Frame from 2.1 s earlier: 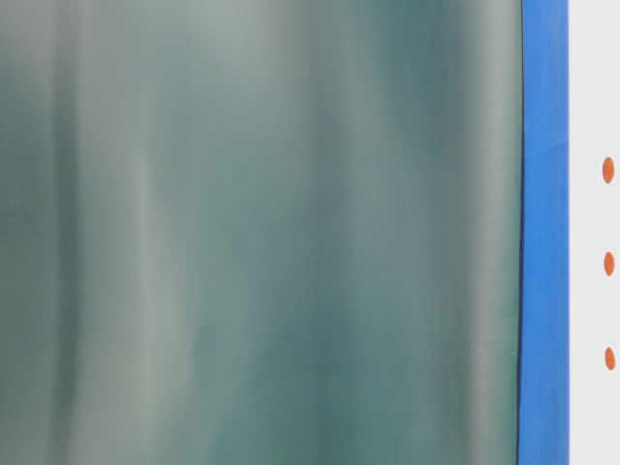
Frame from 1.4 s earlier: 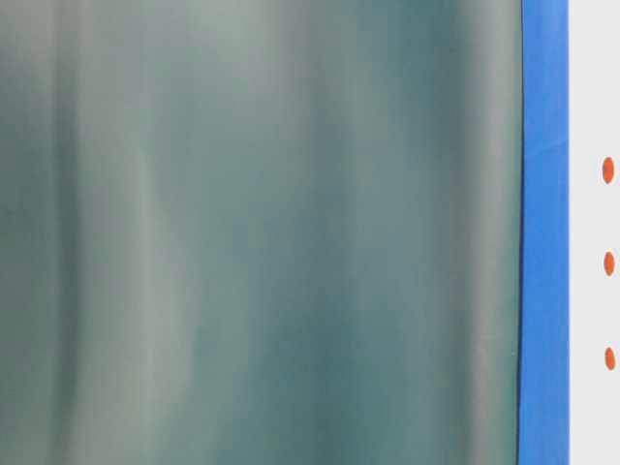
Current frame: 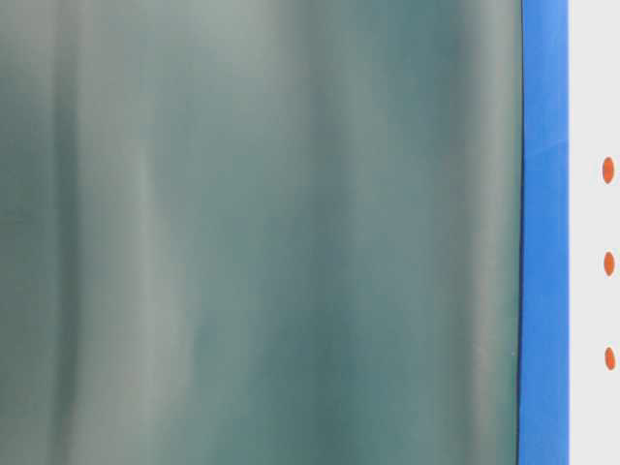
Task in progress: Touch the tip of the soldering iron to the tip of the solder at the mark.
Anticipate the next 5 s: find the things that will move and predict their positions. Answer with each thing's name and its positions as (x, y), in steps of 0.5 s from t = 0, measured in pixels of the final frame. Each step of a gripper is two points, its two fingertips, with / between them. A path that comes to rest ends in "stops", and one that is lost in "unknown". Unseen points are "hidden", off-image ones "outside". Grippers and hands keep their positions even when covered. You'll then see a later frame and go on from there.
red-handled soldering iron: hidden hidden hidden hidden (505, 71) (475, 80) (462, 86) (471, 87) (481, 90) (506, 121) (540, 172)
yellow solder wire: hidden hidden hidden hidden (540, 430) (530, 429) (545, 441) (593, 432) (614, 415) stops
right gripper: outside outside outside outside outside outside (482, 14)/(474, 24) (491, 16)/(483, 26) (500, 25)/(492, 36) (524, 67)/(516, 77) (557, 129)/(550, 139)

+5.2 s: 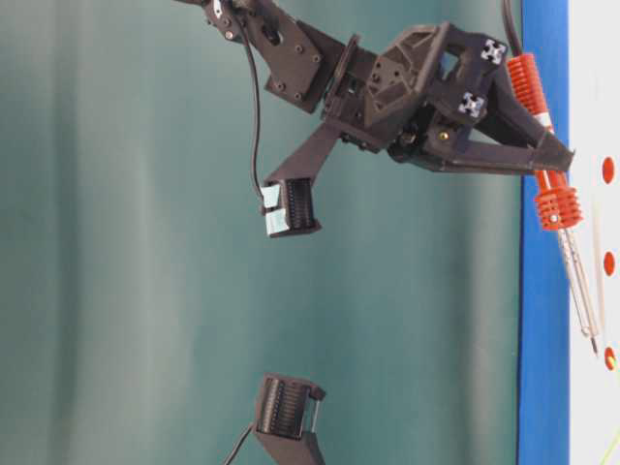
red-handled soldering iron: (555, 194) (563, 194) (570, 194) (570, 194) (570, 194) (570, 194) (570, 194) (537, 179) (484, 146) (473, 122) (481, 115)
yellow solder wire: (617, 415) (617, 415) (617, 415) (617, 415) (617, 416) (617, 417) (542, 449) (509, 444) (513, 442) (524, 421) (552, 379)
right gripper: (572, 156)/(565, 167) (580, 155)/(573, 166) (586, 154)/(579, 166) (586, 154)/(579, 166) (586, 154)/(579, 166) (586, 154)/(579, 166) (586, 154)/(579, 166) (554, 140)/(548, 151) (504, 106)/(497, 116) (494, 76)/(486, 88) (501, 67)/(494, 79)

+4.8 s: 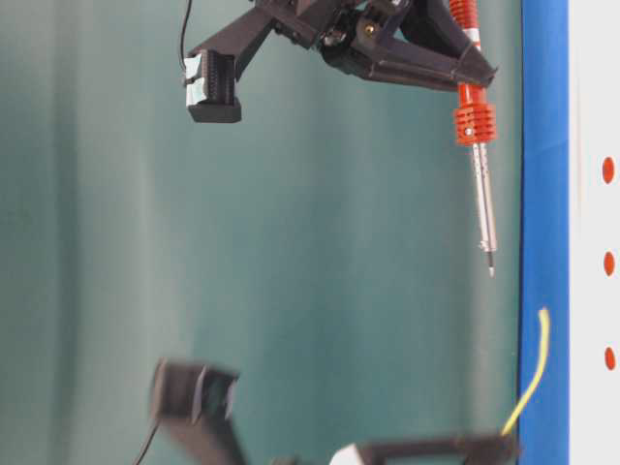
red-handled soldering iron: (475, 118) (489, 110) (507, 106) (535, 108) (561, 113) (570, 112) (578, 110) stops
yellow solder wire: (533, 386) (576, 370) (585, 366) (585, 366) (585, 366) (585, 366) (585, 366) (585, 366) (585, 366) (585, 366) (575, 371)
left gripper: (518, 450)/(514, 442) (583, 400)/(578, 391) (597, 389)/(592, 380) (598, 389)/(593, 380) (598, 389)/(593, 380) (598, 389)/(593, 380) (598, 389)/(593, 380) (598, 389)/(593, 380) (599, 390)/(594, 380) (599, 390)/(594, 381) (591, 391)/(586, 382)
right gripper: (495, 72)/(487, 83) (509, 62)/(502, 74) (527, 57)/(519, 69) (554, 59)/(546, 71) (580, 63)/(573, 76) (590, 60)/(583, 73) (598, 58)/(591, 71) stops

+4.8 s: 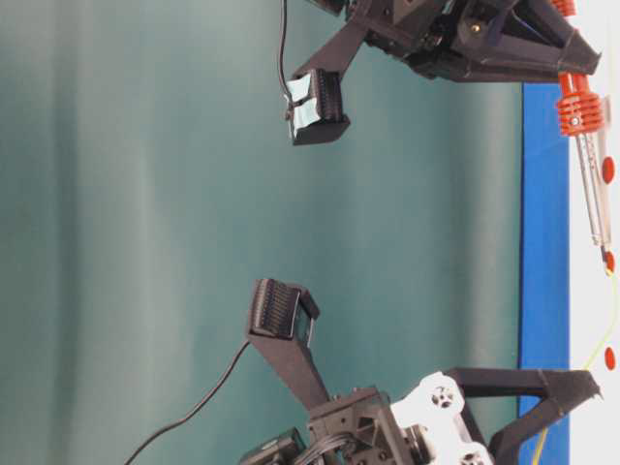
red-handled soldering iron: (579, 110) (579, 110) (579, 110) (512, 73) (494, 56) (521, 51) (535, 50) (565, 48) (585, 53) stops
yellow solder wire: (585, 366) (560, 378) (525, 380) (524, 380) (504, 360) (538, 305) (544, 307) stops
left gripper: (599, 390)/(594, 381) (578, 392)/(574, 384) (516, 447)/(510, 436) (515, 448)/(510, 437) (514, 388)/(508, 380) (588, 259)/(583, 249) (598, 269)/(592, 259) stops

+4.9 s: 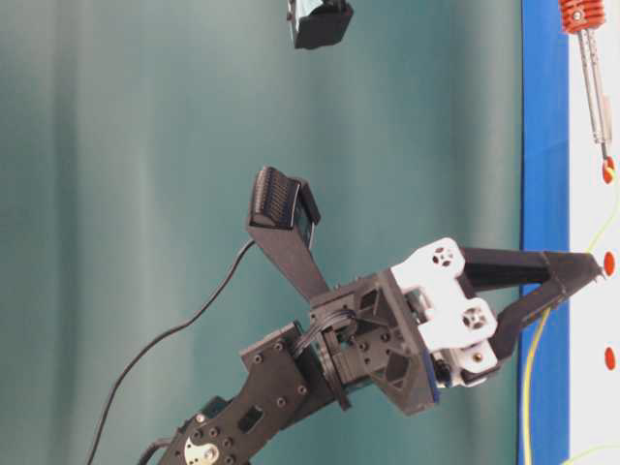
red-handled soldering iron: (588, 53) (588, 53) (588, 53) (588, 53) (588, 53) (587, 54) (577, 55) (471, 58) (443, 53) hidden hidden
yellow solder wire: (546, 310) (546, 310) (546, 310) (546, 310) (540, 313) (520, 331) (515, 349) (526, 366) (590, 457) hidden hidden
left gripper: (601, 271)/(595, 261) (601, 271)/(595, 261) (601, 271)/(595, 261) (601, 271)/(595, 261) (594, 271)/(588, 261) (556, 317)/(550, 306) (539, 361)/(532, 349) (542, 393)/(535, 383) outside outside outside

